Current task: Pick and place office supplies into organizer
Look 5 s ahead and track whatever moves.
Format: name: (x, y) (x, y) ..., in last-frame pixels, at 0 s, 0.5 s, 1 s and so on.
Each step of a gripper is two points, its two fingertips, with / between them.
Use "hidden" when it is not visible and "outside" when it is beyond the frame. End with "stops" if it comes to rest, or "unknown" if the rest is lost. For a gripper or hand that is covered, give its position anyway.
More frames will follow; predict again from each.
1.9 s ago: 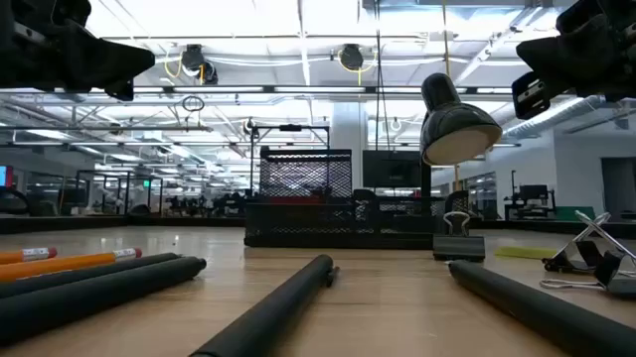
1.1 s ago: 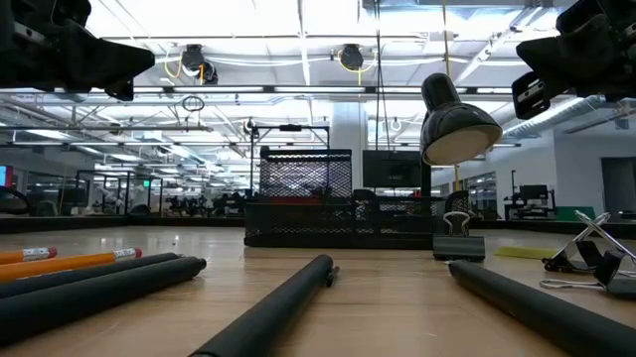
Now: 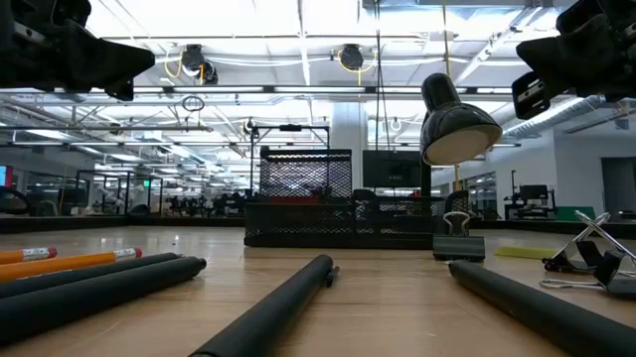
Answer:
robot's left gripper: (156, 60)/(151, 57) (156, 60)/(151, 57) (156, 60)/(151, 57) (156, 60)/(151, 57) (156, 60)/(151, 57) (156, 60)/(151, 57) (156, 60)/(151, 57) (156, 53)/(151, 49) (155, 44)/(151, 40) (153, 27)/(152, 27) (128, 43)/(127, 42)
robot's right gripper: (521, 53)/(521, 53) (521, 53)/(521, 53) (521, 53)/(521, 53) (521, 53)/(521, 53) (521, 53)/(521, 53) (521, 53)/(521, 53) (520, 53)/(520, 53) (520, 44)/(520, 44) (520, 44)/(520, 44) (520, 44)/(520, 44) (520, 39)/(520, 39)

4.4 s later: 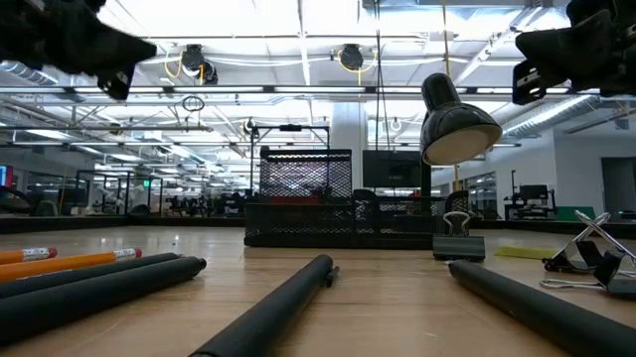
robot's left gripper: (155, 46)/(155, 46) (127, 41)/(126, 40) (114, 14)/(114, 13) outside outside outside outside (9, 207)/(35, 196) outside/(9, 245) outside outside

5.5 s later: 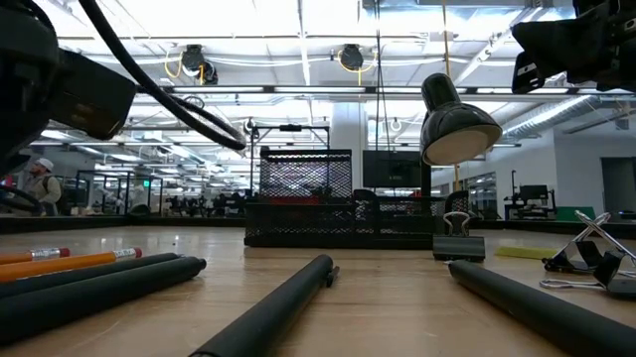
orange pencil: (34, 256) (44, 256) (54, 256) (69, 242) (139, 141) (250, 64) (314, 51) (326, 88) (337, 125) (339, 155) (331, 168)
robot's left gripper: outside outside (24, 311)/(24, 312) (103, 249)/(103, 249) (232, 103)/(232, 100) outside outside (373, 57)/(373, 55) (368, 85)/(369, 84) (373, 125)/(373, 124) (369, 133)/(370, 132)

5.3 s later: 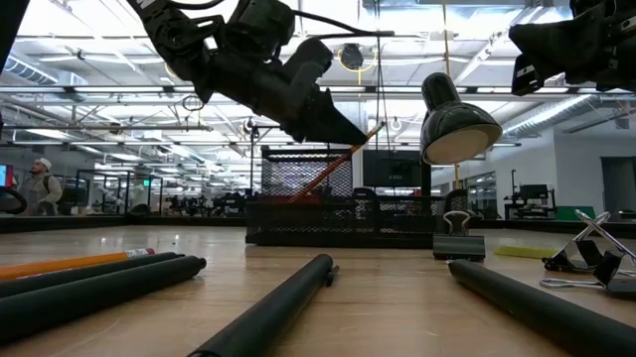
robot's left gripper: (365, 142)/(365, 141) (365, 138)/(366, 138) (368, 137)/(369, 136) (354, 145)/(355, 144) (355, 145)/(356, 144) (355, 139)/(360, 135) (292, 76)/(298, 70) (189, 2)/(189, 0) (107, 174)/(114, 160) (131, 218)/(147, 205) (119, 220)/(131, 212)

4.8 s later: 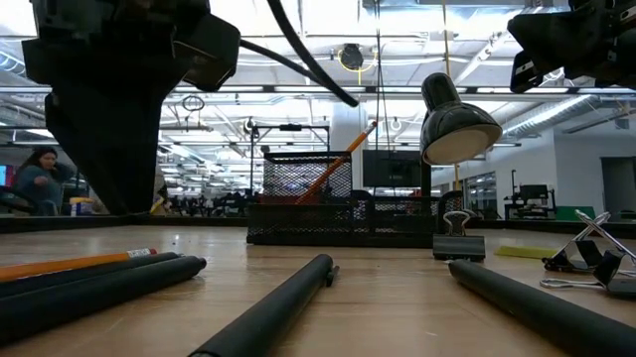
orange pencil: (74, 264) (74, 264) (74, 265) (76, 265) (75, 268) (93, 249) (128, 205) (181, 148) (247, 101) (313, 54) (348, 38)
black pen: (95, 293) (95, 293) (95, 293) (95, 293) (104, 300) (127, 310) (144, 316) stops
robot's left gripper: (125, 220)/(136, 212) (116, 218)/(130, 209) (81, 263)/(86, 270) (57, 315)/(51, 335) (71, 326)/(71, 327) (133, 267)/(133, 268) (181, 190)/(181, 190) (311, 91)/(312, 89) outside outside outside

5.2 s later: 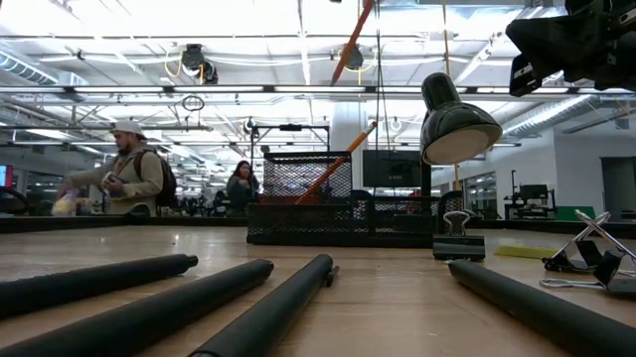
orange pencil: (354, 40) (356, 57) (346, 85) (337, 113) (332, 137) (328, 159) (326, 173) stops
robot's left gripper: outside (371, 17)/(370, 16) (353, 32)/(353, 32) (353, 77)/(353, 77) (359, 116)/(359, 115) (352, 141)/(352, 141) (347, 153)/(348, 152) (347, 155)/(347, 153) (344, 144)/(346, 138) (300, 112)/(303, 108) (289, 139)/(290, 139)

